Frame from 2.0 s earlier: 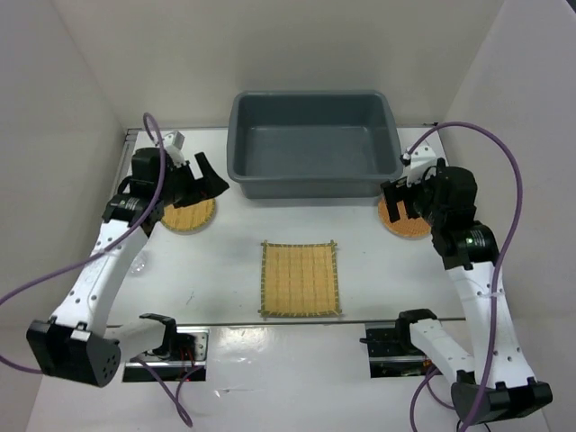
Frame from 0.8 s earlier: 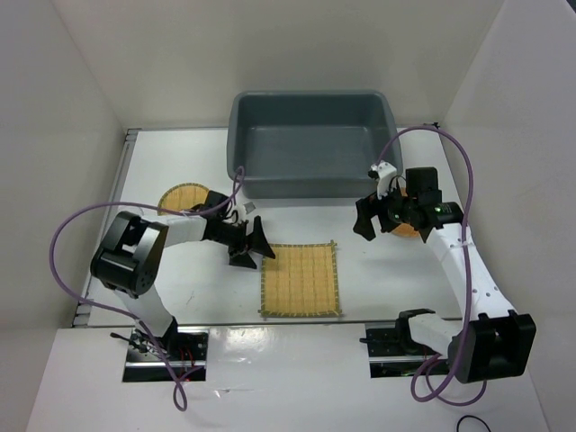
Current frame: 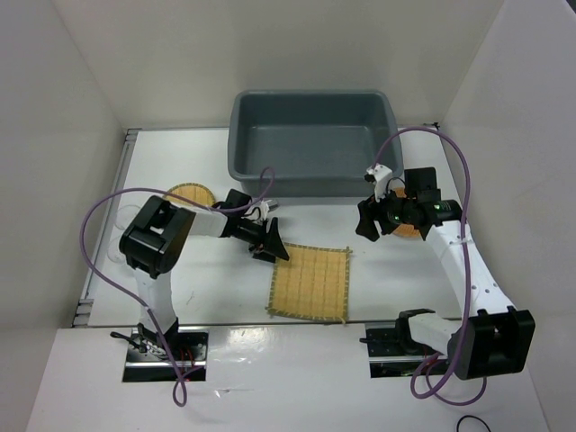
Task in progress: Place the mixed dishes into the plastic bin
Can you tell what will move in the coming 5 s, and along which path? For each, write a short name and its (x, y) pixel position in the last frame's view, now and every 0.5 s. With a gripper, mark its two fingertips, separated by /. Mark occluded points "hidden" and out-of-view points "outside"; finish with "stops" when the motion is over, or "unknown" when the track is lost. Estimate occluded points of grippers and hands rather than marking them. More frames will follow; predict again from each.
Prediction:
square bamboo mat: (311, 283) (316, 283) (314, 275) (314, 235) (317, 227) (327, 201) (337, 165) (331, 144) (327, 139) (325, 146) (324, 147)
robot's left gripper: (280, 262)/(289, 259) (285, 265)/(285, 265) (285, 251)/(285, 251) (288, 214)/(288, 214) (286, 220)/(286, 220) (297, 181)/(297, 181) (304, 145)/(304, 145) (296, 129)/(296, 129) (292, 125)/(292, 125) (293, 140)/(293, 140) (294, 139)/(294, 139)
robot's right gripper: (357, 231)/(372, 218) (358, 231)/(374, 218) (362, 227)/(374, 219) (384, 213)/(396, 209) (377, 217)/(378, 217) (403, 207)/(403, 207) (419, 212)/(419, 212) (419, 209)/(419, 209) (414, 206)/(414, 206) stops

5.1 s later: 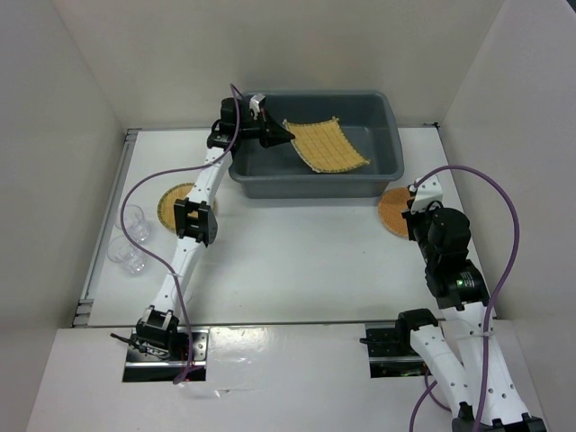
square bamboo mat: (324, 147) (317, 145) (329, 145) (333, 154) (335, 164) stops
robot's left gripper: (294, 138)/(294, 138) (286, 137)/(286, 137) (306, 137)/(306, 137) (307, 149)/(308, 148) (303, 166)/(308, 161) (296, 171)/(310, 162) (290, 151)/(290, 151) (291, 168)/(291, 168) (290, 184)/(290, 184) stops
robot's right gripper: (413, 207)/(413, 207) (413, 207)/(413, 207) (412, 207)/(412, 207) (412, 207)/(413, 207) (412, 207)/(413, 207) (412, 208)/(413, 207) (411, 208)/(412, 208) (410, 209)/(411, 209) (413, 206)/(413, 206) (418, 162)/(418, 162) (428, 134)/(428, 134)

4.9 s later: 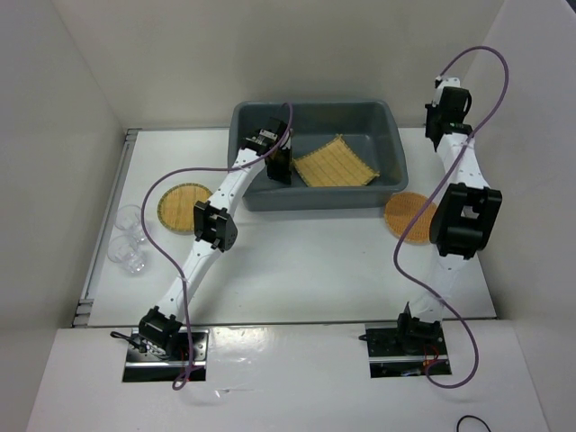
square bamboo mat: (336, 166) (330, 166) (328, 166) (319, 166) stops
round orange woven plate: (413, 218) (413, 218) (413, 218) (413, 218) (413, 218) (411, 217) (402, 215) (395, 214) (415, 184) (392, 130) (325, 128)
grey plastic bin: (318, 155) (304, 155) (297, 154) (289, 154) stops
robot's left gripper: (289, 183)/(289, 183) (292, 181)/(292, 181) (298, 178)/(298, 178) (312, 172)/(312, 172) (280, 133)/(306, 129) (287, 156)/(316, 156) (284, 150)/(314, 151) (286, 148)/(317, 149) (287, 144)/(318, 144) (272, 130)/(306, 130) (244, 141)/(280, 140)
robot's right gripper: (435, 128)/(435, 128) (396, 151)/(396, 151) (386, 158)/(386, 158) (384, 167)/(384, 167) (414, 201)/(439, 204) (431, 225)/(454, 232) (416, 222)/(427, 232) (408, 233)/(408, 233) (427, 212)/(427, 212) (427, 135)/(428, 135) (343, 143)/(344, 142)

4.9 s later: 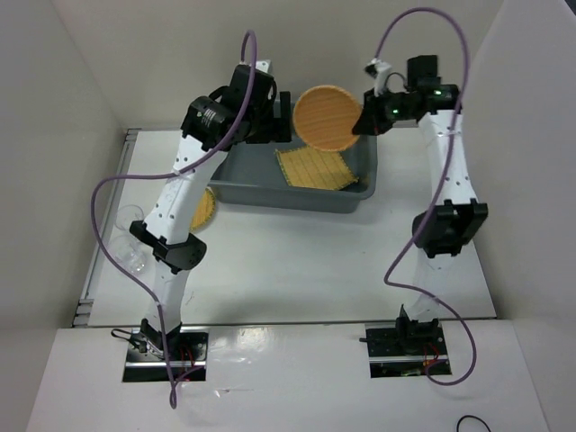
square bamboo mat: (318, 166) (318, 166) (318, 166) (324, 166) (326, 166) (328, 166) (339, 166) (346, 166) stops
round orange woven plate: (328, 118) (318, 154) (314, 162) (319, 165) (323, 166) (325, 166) (336, 166) (342, 166) stops
grey plastic bin: (288, 154) (288, 154) (289, 154) (297, 155) (301, 155) (303, 155) (317, 158) (326, 159) stops
robot's left gripper: (253, 134)/(288, 133) (187, 187)/(223, 175) (194, 193)/(226, 177) (192, 200)/(222, 182) (193, 210)/(220, 190) (177, 195)/(200, 176) (173, 199)/(198, 183) (164, 204)/(188, 187) (160, 196)/(182, 179) (152, 202)/(177, 191) (166, 205)/(190, 198)
robot's right gripper: (354, 131)/(354, 131) (338, 165)/(339, 165) (334, 172)/(335, 172) (334, 176)/(348, 175) (363, 123)/(382, 115) (370, 186)/(382, 184) (392, 173)/(393, 173) (391, 162)/(397, 162) (394, 211)/(411, 207) (409, 218)/(429, 216) (410, 215)/(431, 214)

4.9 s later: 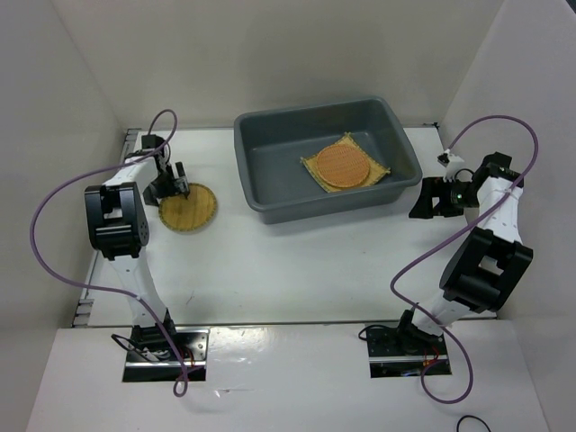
round yellow bamboo plate: (188, 207) (216, 205) (236, 214) (238, 216) (229, 182) (246, 117) (289, 75) (347, 131) (349, 151) (345, 158) (344, 160)
robot's left gripper: (160, 205)/(185, 198) (192, 203)/(206, 198) (218, 216)/(224, 210) (225, 217)/(225, 217) (217, 191)/(218, 191) (202, 123)/(202, 123) (271, 75)/(271, 75) (336, 141)/(336, 140) (335, 158)/(335, 158) (330, 165)/(342, 149) (327, 171)/(342, 155)
robot's right gripper: (410, 215)/(430, 213) (412, 219)/(434, 216) (411, 227)/(432, 225) (412, 230)/(433, 227) (411, 229)/(433, 226) (407, 233)/(428, 232) (408, 236)/(429, 236) (408, 236)/(429, 236) (409, 236)/(431, 236) (414, 237)/(435, 239) (413, 238)/(434, 239)

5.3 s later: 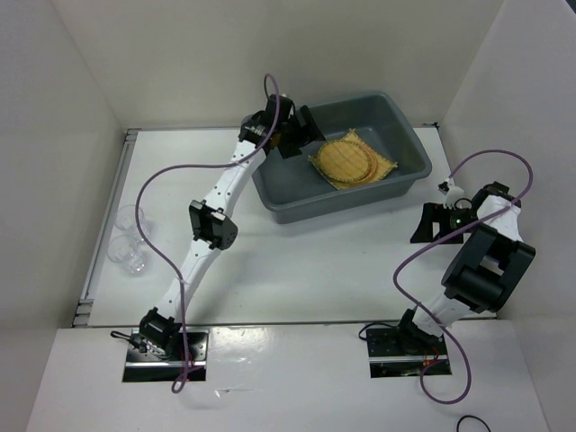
square bamboo mat: (353, 162) (353, 162) (351, 163) (345, 166) (339, 167) stops
round orange woven plate: (350, 163) (350, 163) (347, 164) (339, 167) (335, 168) stops
round yellow bamboo plate: (343, 160) (343, 160) (339, 162) (332, 165) (327, 166) stops
grey plastic bin: (335, 157) (335, 157) (330, 157) (319, 158) (313, 158) stops
clear plastic cup: (133, 223) (133, 223) (133, 223) (133, 223) (133, 223) (133, 223) (133, 223) (138, 192) (144, 152) (224, 111) (253, 166)
robot's left gripper: (302, 153)/(324, 140) (282, 170)/(308, 165) (281, 179)/(281, 179) (245, 148)/(247, 148) (246, 126)/(277, 121) (101, 188)/(124, 164) (130, 207)/(152, 187) (142, 219)/(160, 203) (145, 172)/(145, 172) (227, 103)/(227, 103) (263, 165)/(263, 165)
robot's right gripper: (411, 240)/(431, 242) (411, 241)/(429, 243) (420, 243)/(420, 243) stops

